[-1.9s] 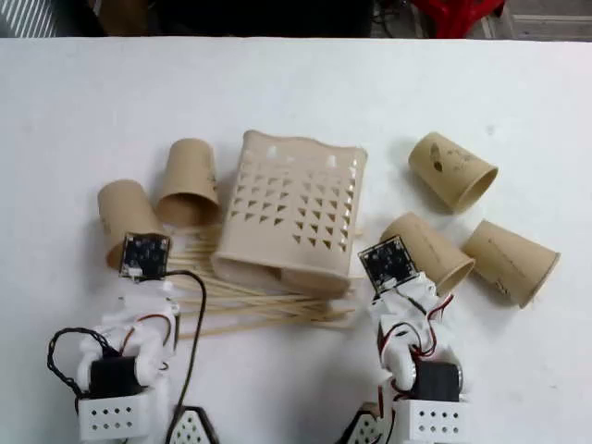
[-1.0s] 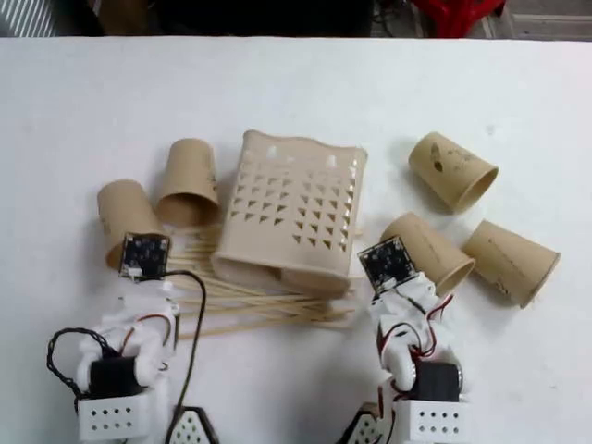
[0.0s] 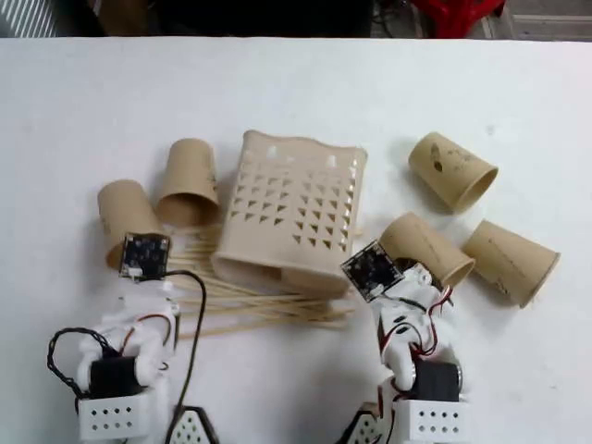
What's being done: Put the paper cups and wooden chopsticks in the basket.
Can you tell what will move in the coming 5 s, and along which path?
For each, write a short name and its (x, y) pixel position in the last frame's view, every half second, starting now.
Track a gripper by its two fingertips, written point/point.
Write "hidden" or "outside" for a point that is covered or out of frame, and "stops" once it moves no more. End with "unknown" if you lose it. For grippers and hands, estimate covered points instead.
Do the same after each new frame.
beige plastic basket: (290, 216) (290, 216) (290, 216) (290, 216) (289, 219) (289, 223) (289, 223) (289, 223) (279, 238) stops
right gripper: (387, 279)/(400, 265) (383, 225)/(397, 216) (373, 167)/(392, 162) (355, 129)/(381, 127) (347, 146)/(376, 144) (354, 155)/(383, 155) (363, 134)/(392, 136) (364, 150)/(395, 153) (354, 189)/(381, 191) (355, 191)/(379, 192) (357, 172)/(383, 160)

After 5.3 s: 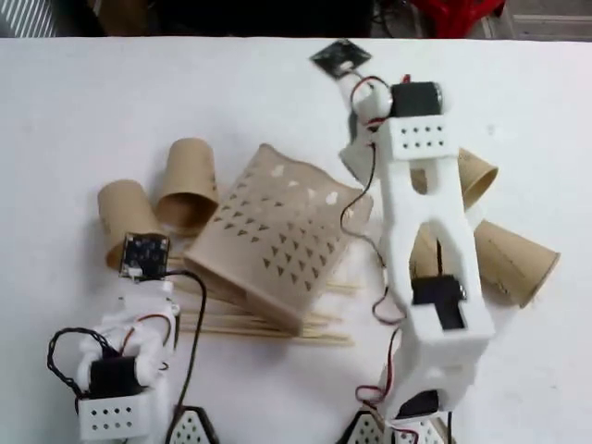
beige plastic basket: (278, 240) (281, 228) (283, 216) (284, 209) (278, 219) (272, 228) (269, 232) (269, 232) (269, 232) (269, 232) (259, 235)
brown paper cup: (189, 184) (188, 183) (188, 183) (187, 182) (184, 181) (181, 181) (179, 180) stops
brown paper cup: (131, 225) (131, 225) (131, 225) (129, 226) (118, 230) (106, 234) (102, 236) stops
left gripper: (151, 283)/(159, 283) (151, 283)/(159, 283) (151, 283)/(159, 283) (151, 283)/(159, 283) (151, 283)/(159, 283) (151, 283)/(159, 283) (150, 272)/(163, 275) (148, 253)/(168, 261) (161, 222)/(216, 238) (176, 228)/(218, 244) (168, 241)/(196, 257)
right gripper: (359, 161)/(386, 141) (359, 166)/(381, 150) (360, 172)/(376, 158) (362, 175)/(376, 165) (375, 168)/(392, 159) (387, 162)/(409, 154) (390, 189)/(413, 181) (386, 238)/(409, 229) (381, 219)/(406, 212) (376, 208)/(401, 202) (378, 206)/(403, 200)

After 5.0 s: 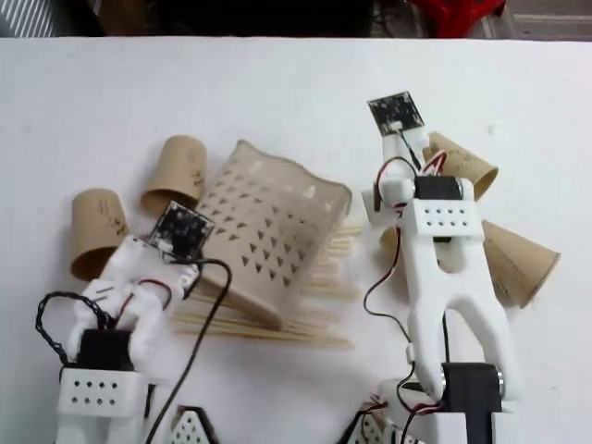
beige plastic basket: (259, 235) (253, 231) (252, 229) (252, 229) (252, 230) (255, 233) (254, 233) (250, 234) (233, 228) (174, 189) (184, 195)
brown paper cup: (175, 179) (171, 179) (169, 179) (169, 179) (170, 179) (171, 179) (172, 179) (172, 179) (172, 179) hidden (183, 162)
wooden chopstick: (260, 337) (260, 337) (260, 337) (260, 337) (260, 337) (260, 337) (260, 337) (260, 337) (261, 343) (265, 377) (262, 369)
pile of wooden chopsticks: (262, 281) (262, 281) (262, 281) (262, 281) (262, 281) (262, 281) (262, 281) (262, 281) (262, 279) (265, 266) (265, 264)
left gripper: (168, 241)/(196, 257) (165, 241)/(186, 259) (165, 241)/(183, 258) (166, 242)/(181, 257) (166, 242)/(181, 257) (166, 242)/(181, 257) (166, 244)/(181, 258) (165, 247)/(178, 261) (167, 256)/(178, 269) (185, 277)/(193, 287) (185, 277)/(193, 287)
right gripper: (378, 206)/(403, 200) (378, 203)/(403, 198) (368, 180)/(396, 179) (349, 176)/(376, 187) (334, 186)/(358, 200) (324, 185)/(347, 194) (326, 176)/(354, 182) (340, 182)/(370, 186) (358, 189)/(388, 193) (362, 160)/(393, 166) (328, 156)/(360, 154)

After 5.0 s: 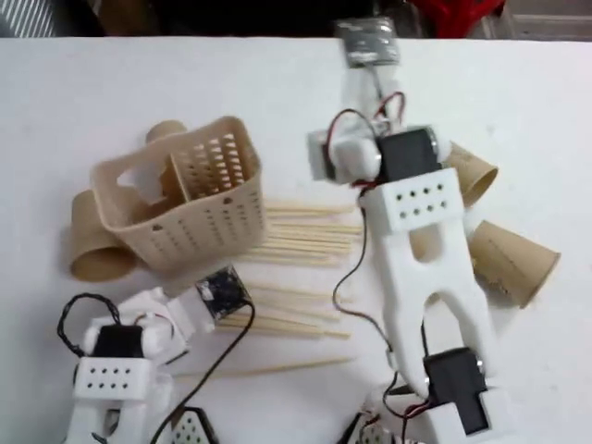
beige plastic basket: (184, 195) (187, 195) (189, 194) (216, 174) (259, 140) (302, 106) (301, 122) (294, 134) (299, 140) (313, 142) (313, 142)
left gripper: (185, 277)/(193, 287) (185, 277)/(194, 288) (185, 277)/(196, 289) (186, 279)/(197, 292) (187, 283)/(197, 296) stops
right gripper: (328, 156)/(360, 154) (296, 161)/(324, 154) (264, 165)/(287, 155) (277, 150)/(296, 144) (320, 123)/(335, 124) (363, 96)/(374, 105) (359, 109)/(371, 116) (351, 120)/(367, 127) (348, 128)/(371, 131) (349, 132)/(379, 130) (357, 113)/(389, 110)

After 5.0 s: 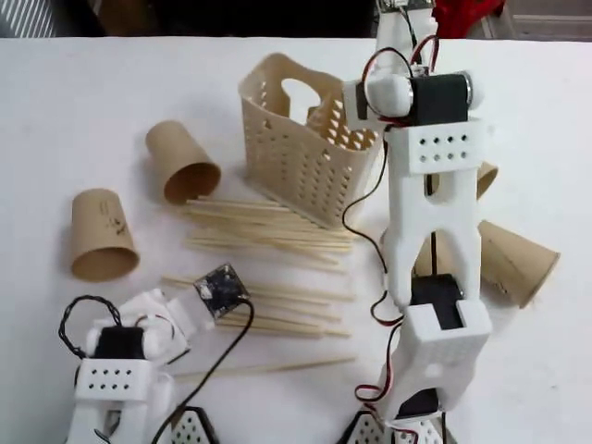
brown paper cup: (512, 262) hidden (512, 262) (512, 262) (512, 254) (512, 234) (512, 211) (507, 192) (494, 179) (482, 165) (442, 124)
right gripper: (357, 113)/(389, 110) (401, 159)/(435, 145) (462, 239)/(488, 222) (500, 272)/(528, 270) (500, 268)/(523, 275) (490, 253)/(511, 253) (479, 238)/(500, 228) (467, 218)/(487, 204) (452, 193)/(470, 182) (437, 167)/(453, 160) (397, 126)/(411, 119)

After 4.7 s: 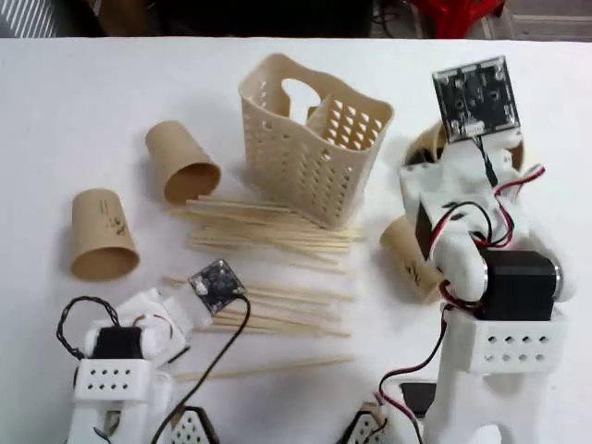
brown paper cup: (477, 159) (418, 101) (375, 99) (352, 116) (345, 124) stops
brown paper cup with leaf print: (450, 169) hidden (450, 169) (450, 169) (450, 169) (450, 169) (443, 162) (434, 157) (427, 154) (420, 142) (449, 132)
right gripper: (431, 157)/(446, 151) (374, 105)/(388, 99) (336, 105)/(349, 98) (320, 111)/(344, 100) (381, 125)/(412, 118) (455, 151)/(484, 152) (468, 170)/(493, 173) (456, 175)/(479, 174) (451, 171)/(468, 164) (440, 163)/(453, 154) (458, 157)/(471, 154)

